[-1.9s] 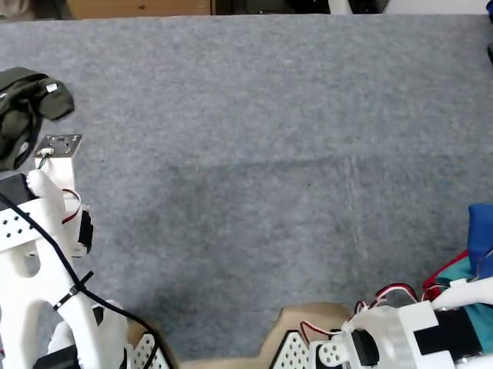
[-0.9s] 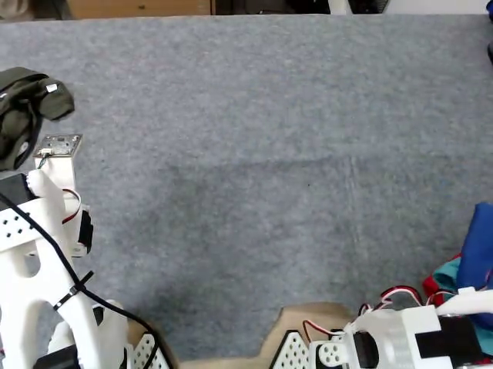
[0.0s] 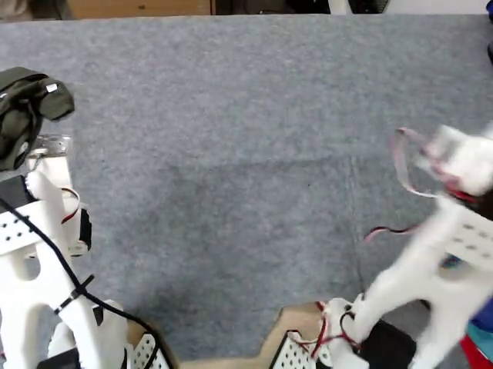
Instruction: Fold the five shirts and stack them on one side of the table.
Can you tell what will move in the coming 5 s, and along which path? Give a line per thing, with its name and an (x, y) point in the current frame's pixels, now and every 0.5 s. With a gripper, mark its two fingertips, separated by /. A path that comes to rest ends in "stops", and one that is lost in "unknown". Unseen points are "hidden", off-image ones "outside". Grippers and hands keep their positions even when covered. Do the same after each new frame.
olive green printed shirt: (25, 112) (25, 112) (25, 112) (27, 113) (39, 115) (108, 141) (147, 179) (154, 198) (158, 202) (161, 206) (162, 208)
left gripper: (59, 246)/(68, 246) outside outside outside (26, 125)/(33, 121) (92, 132)/(100, 130) (126, 175)/(134, 176) (113, 198)/(125, 198) (91, 192)/(110, 188) (69, 186)/(94, 178) (67, 186)/(84, 179)
right gripper: outside outside outside (256, 153)/(305, 143) (256, 155)/(306, 145) (309, 148)/(352, 147) (344, 181)/(381, 185) (326, 197)/(363, 196) (287, 184)/(326, 175) (248, 171)/(288, 154) (229, 165)/(269, 144)

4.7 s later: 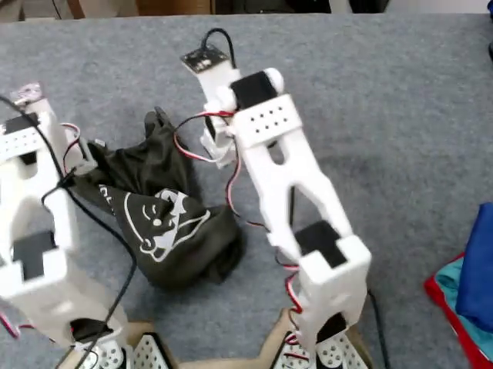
olive green printed shirt: (163, 208) (162, 208) (154, 207) (149, 213) (148, 212) (147, 210) (110, 191) (104, 200) stops
left gripper: (60, 184)/(88, 175) (72, 187)/(82, 182) (50, 173)/(57, 170) (56, 204)/(63, 200) (52, 193)/(59, 189) (45, 174)/(52, 169) (0, 105)/(5, 100) outside outside outside outside
right gripper: (232, 165)/(273, 146) (227, 165)/(267, 142) (223, 159)/(263, 138) (168, 158)/(203, 140) (180, 142)/(203, 130) (210, 110)/(221, 105) (245, 65)/(260, 64) (163, 142)/(187, 129) (150, 167)/(170, 155) (154, 179)/(166, 170) (164, 173)/(170, 168)

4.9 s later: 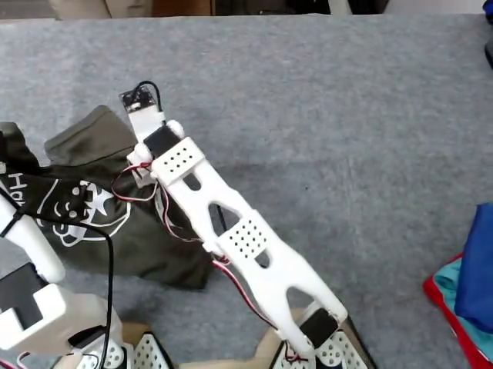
olive green printed shirt: (102, 204) (120, 194) (174, 178) (200, 211) (193, 237) (188, 236) (188, 236) (184, 236) stops
left gripper: outside outside (51, 191)/(58, 188) (92, 250)/(99, 250) (99, 281)/(107, 283) (79, 265)/(112, 259) (80, 266)/(115, 251) (63, 258)/(96, 234) (74, 274)/(101, 245) (81, 273)/(103, 247) (83, 272)/(101, 251)
right gripper: (156, 182)/(162, 178) (196, 135)/(203, 131) (277, 109)/(285, 108) (304, 181)/(312, 179) (304, 249)/(313, 247) (280, 181)/(318, 168) (260, 164)/(300, 151) (257, 162)/(295, 150) (251, 169)/(283, 160) (251, 175)/(270, 169) (252, 163)/(263, 160)

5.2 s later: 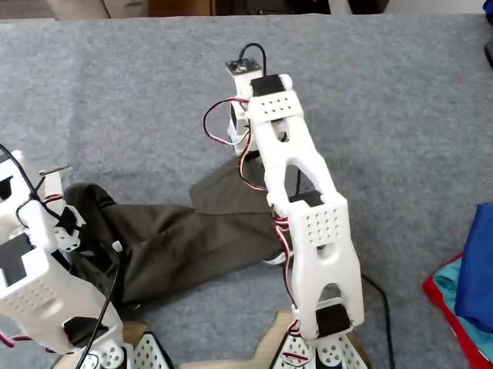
olive green printed shirt: (184, 233) (184, 233) (173, 204) (162, 174) (165, 150) (225, 149) (284, 147) (233, 138) (115, 179) (164, 177) (185, 175)
left gripper: (83, 271)/(99, 253) (83, 268)/(89, 263) outside outside outside outside outside outside outside (18, 201)/(60, 178) (71, 208)/(110, 200)
right gripper: (253, 158)/(260, 156) (253, 158)/(260, 156) (256, 109)/(264, 107) (259, 61)/(267, 59) (262, 20)/(271, 19) (267, 15)/(278, 12) (271, 9)/(285, 6) (127, 21)/(141, 13) (94, 10)/(109, 4) (230, 28)/(241, 25) (275, 73)/(283, 71)

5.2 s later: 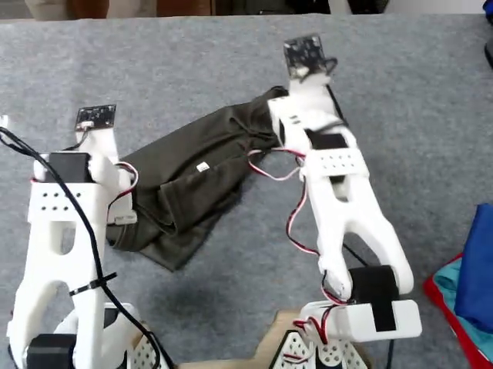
olive green printed shirt: (186, 176) (187, 176) (187, 176) (187, 176) (187, 167) (186, 155) (206, 138) (229, 150) (235, 192) (230, 152) (226, 126)
left gripper: (97, 211)/(135, 211) (130, 194)/(169, 201) (146, 192)/(170, 198) (150, 193)/(161, 196) (131, 151)/(139, 151) (106, 98)/(113, 96) outside outside outside outside outside
right gripper: (281, 93)/(289, 91) (295, 92)/(303, 91) (297, 93)/(305, 91) (297, 93)/(305, 91) (305, 78)/(313, 76) (314, 58)/(323, 58) (366, 27)/(378, 26) (439, 11)/(451, 11) (488, 27)/(491, 31) outside outside

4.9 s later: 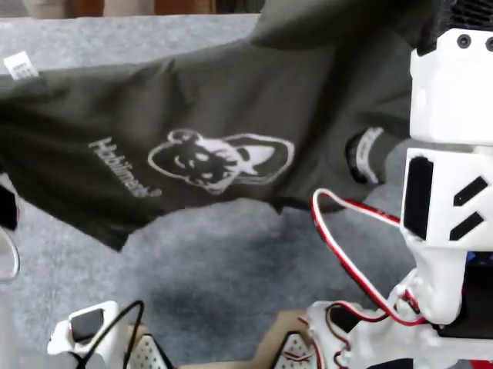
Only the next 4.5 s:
olive green printed shirt: (225, 121) (225, 145) (217, 139) (208, 117) (207, 120) (209, 124) (209, 129) (207, 139) (211, 156) (217, 156)
left gripper: outside outside outside (17, 103)/(23, 105) (44, 98)/(51, 100) (58, 101)/(64, 100) (70, 107)/(76, 105) (81, 126)/(88, 123) (96, 165)/(102, 163) (107, 193)/(114, 193)
right gripper: outside outside outside outside outside outside outside (311, 26)/(319, 26) (308, 78)/(316, 78) (310, 102)/(318, 103)

